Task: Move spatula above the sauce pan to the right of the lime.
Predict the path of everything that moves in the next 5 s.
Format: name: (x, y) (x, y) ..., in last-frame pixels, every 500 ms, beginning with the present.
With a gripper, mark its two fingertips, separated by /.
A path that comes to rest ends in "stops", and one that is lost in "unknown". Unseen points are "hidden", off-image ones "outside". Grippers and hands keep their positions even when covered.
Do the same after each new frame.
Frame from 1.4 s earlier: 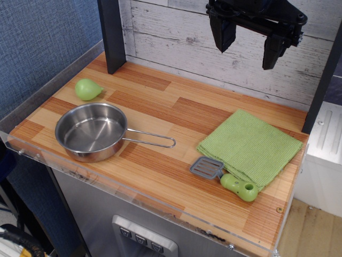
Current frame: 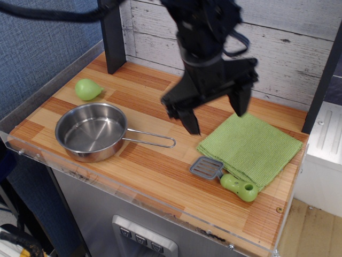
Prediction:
grey spatula with green handle: (224, 179) (224, 179) (222, 179) (220, 180) (214, 183) (204, 157) (191, 113) (178, 68) (148, 50) (126, 54) (130, 72)
black robot gripper: (196, 134)/(241, 116) (215, 180)/(258, 161) (213, 208)/(255, 189) (211, 212)/(249, 196) (210, 209)/(239, 198) (200, 181)/(226, 173) (185, 137)/(210, 130) (170, 92)/(195, 87) (141, 73)/(164, 68) (122, 75)/(142, 69) (126, 90)/(144, 85)

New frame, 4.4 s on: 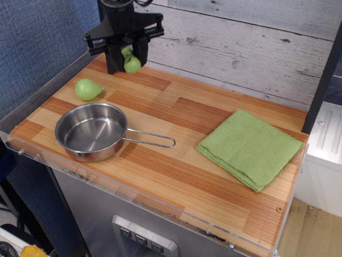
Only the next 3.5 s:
grey spatula with green handle: (126, 51) (130, 69) (140, 85) stops
black robot gripper: (121, 72)/(142, 66) (125, 87)/(144, 82) (136, 100)/(153, 95) (133, 96)/(156, 90) (131, 93)/(159, 84) (127, 86)/(161, 75) (126, 74)/(166, 60) (121, 69)/(161, 54)

